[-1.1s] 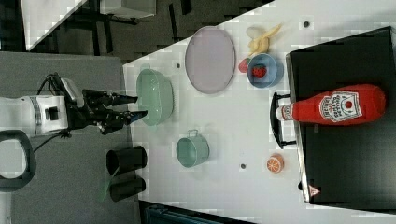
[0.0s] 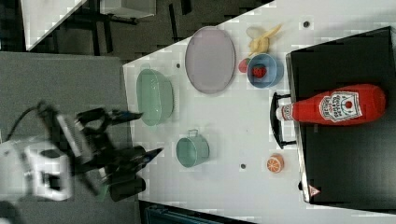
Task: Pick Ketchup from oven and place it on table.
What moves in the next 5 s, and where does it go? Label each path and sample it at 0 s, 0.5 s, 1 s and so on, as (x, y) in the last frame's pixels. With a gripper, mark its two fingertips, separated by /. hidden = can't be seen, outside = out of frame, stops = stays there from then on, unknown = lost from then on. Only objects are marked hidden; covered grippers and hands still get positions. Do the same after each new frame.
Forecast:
red ketchup bottle: (335, 106) (335, 106) (335, 106) (335, 106) (334, 109) (326, 112) (294, 110) (202, 86) (163, 83) (182, 101) (202, 117)
black robot gripper: (143, 114)/(163, 149) (202, 105)/(218, 144) (261, 95)/(272, 139) (314, 87)/(321, 135) (319, 94)/(324, 131) (314, 99)/(319, 129) (282, 97)/(290, 125) (193, 77)/(210, 102) (156, 77)/(176, 97) (174, 96)/(192, 112) (195, 112)/(210, 125)

